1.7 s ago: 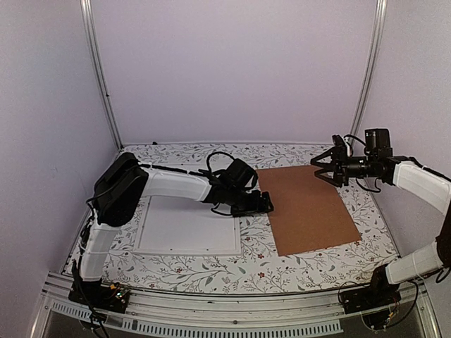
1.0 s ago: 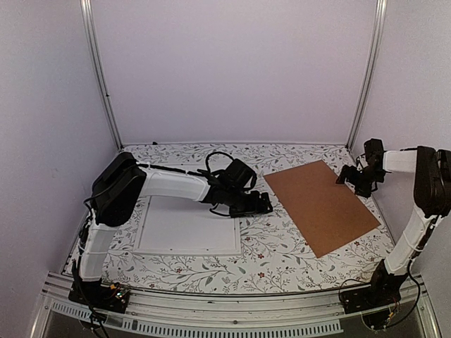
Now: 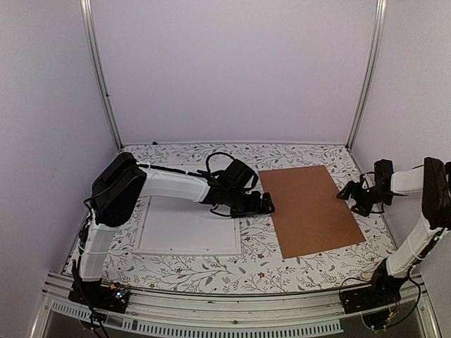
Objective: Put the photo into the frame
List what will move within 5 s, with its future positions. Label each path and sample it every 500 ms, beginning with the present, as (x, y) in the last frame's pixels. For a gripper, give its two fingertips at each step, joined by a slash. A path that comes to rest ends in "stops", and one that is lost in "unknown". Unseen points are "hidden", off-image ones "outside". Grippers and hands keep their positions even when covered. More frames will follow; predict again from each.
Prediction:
brown backing board: (308, 209) (304, 210) (300, 210) (293, 210) (287, 209) (284, 197) (275, 186) (263, 180) (249, 176) (243, 177) (238, 180)
robot's left gripper: (251, 214)/(274, 211) (250, 212)/(273, 208) (253, 213)/(276, 206) (251, 212)/(274, 204) (244, 209)/(266, 201) (242, 208)/(264, 200) (241, 206)/(263, 195) (235, 203)/(256, 192) (222, 169)/(242, 156) (212, 154)/(232, 141) (213, 152)/(231, 137)
robot's right gripper: (338, 196)/(351, 208) (335, 195)/(349, 207) (329, 197)/(342, 208) (325, 201)/(335, 213) (324, 196)/(330, 208) (325, 169)/(327, 182) (307, 148)/(307, 158) (279, 134)/(278, 144) (252, 140)/(253, 152) (247, 141)/(248, 154) (247, 144)/(248, 157)

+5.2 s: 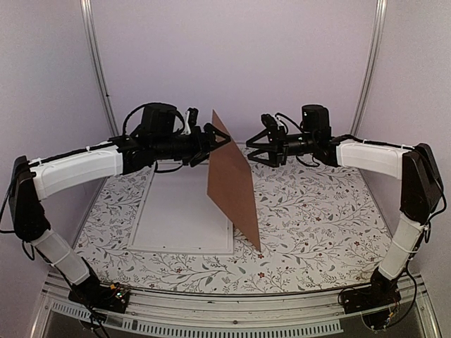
brown backing board: (233, 182) (236, 186) (241, 189) (227, 183) (200, 182) (178, 185) (179, 189) (182, 192) (183, 193) stops
robot's left gripper: (214, 152)/(229, 139) (211, 162)/(220, 157) (213, 174)/(215, 173) (196, 167)/(196, 167) (149, 155)/(149, 155) (137, 168)/(138, 167) (140, 170)/(140, 170) (143, 175)/(143, 175) (145, 176)/(145, 176) (147, 178)/(147, 178) (148, 180)/(148, 180)
robot's right gripper: (247, 145)/(248, 158) (249, 152)/(251, 165) (255, 156)/(257, 169) (272, 148)/(274, 160) (275, 150)/(277, 162) (275, 153)/(277, 164) (275, 156)/(277, 167) (275, 157)/(278, 168) stops

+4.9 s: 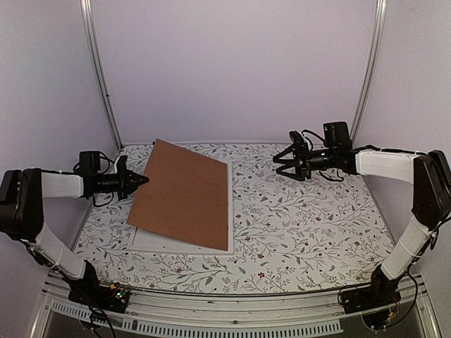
brown backing board: (185, 196) (186, 196) (186, 196) (186, 196) (185, 195) (186, 197) (188, 199) (189, 204) stops
robot's left gripper: (148, 180)/(148, 180) (149, 181)/(149, 181) (149, 180)/(149, 180) (149, 179)/(149, 179) (149, 179)/(149, 179) (150, 182)/(150, 182) (151, 189)/(153, 185) (150, 200)/(158, 190) (146, 201)/(158, 192) (139, 197)/(153, 189) (139, 208)/(154, 201)
robot's right gripper: (274, 160)/(277, 171) (274, 161)/(278, 172) (275, 162)/(278, 174) (275, 162)/(278, 174) (275, 163)/(278, 174) (274, 164)/(277, 176) (274, 165)/(277, 177) (274, 167)/(278, 179) (274, 169)/(277, 180) (273, 169)/(277, 181) (270, 176)/(278, 187)

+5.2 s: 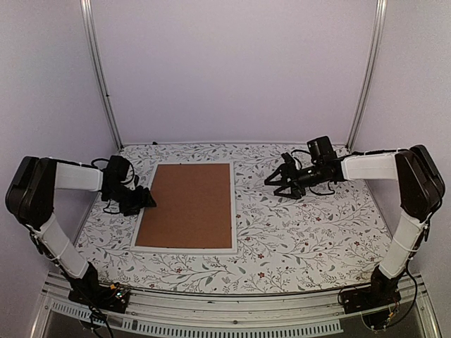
brown backing board: (189, 206) (208, 204) (233, 207) (241, 213) (245, 217) stops
white picture frame: (189, 208) (208, 205) (233, 208) (241, 215) (245, 218) stops
robot's left gripper: (141, 212)/(156, 205) (160, 212)/(175, 208) (185, 215)/(201, 212) (187, 219)/(207, 218) (186, 216)/(204, 215) (183, 207)/(200, 205) (182, 208)/(199, 207) (189, 197)/(200, 196) (194, 200)/(201, 199) (198, 200)/(201, 200) (198, 200)/(201, 200)
robot's right gripper: (266, 183)/(275, 193) (246, 206)/(260, 212) (266, 215)/(283, 219) (278, 216)/(299, 219) (284, 215)/(305, 215) (293, 204)/(308, 205) (289, 197)/(303, 197) (289, 192)/(303, 192) (287, 190)/(301, 191) stops

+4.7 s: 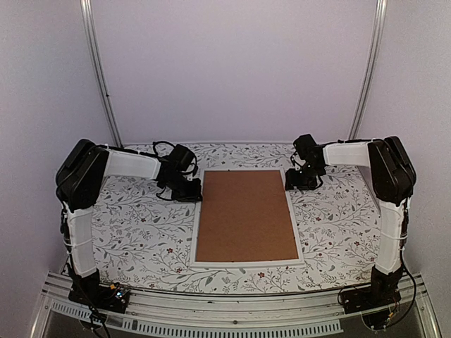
robot's right gripper: (287, 188)/(301, 189) (287, 189)/(300, 189) (289, 189)/(302, 188) (288, 191)/(301, 190) (287, 192)/(300, 191) (282, 193)/(295, 190) (278, 193)/(293, 189) (292, 202)/(308, 199) (296, 214)/(312, 211) stops

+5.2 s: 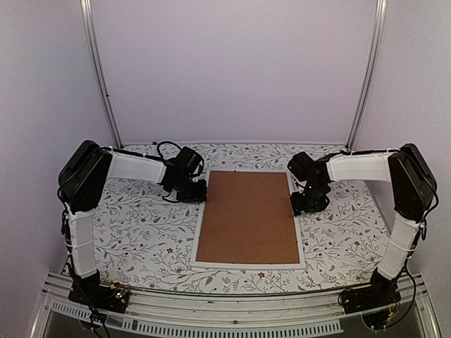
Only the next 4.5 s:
robot's right gripper: (296, 214)/(311, 211) (294, 215)/(310, 213) (292, 216)/(308, 212) (285, 216)/(301, 212) (291, 217)/(308, 213) (300, 239)/(317, 236) stops

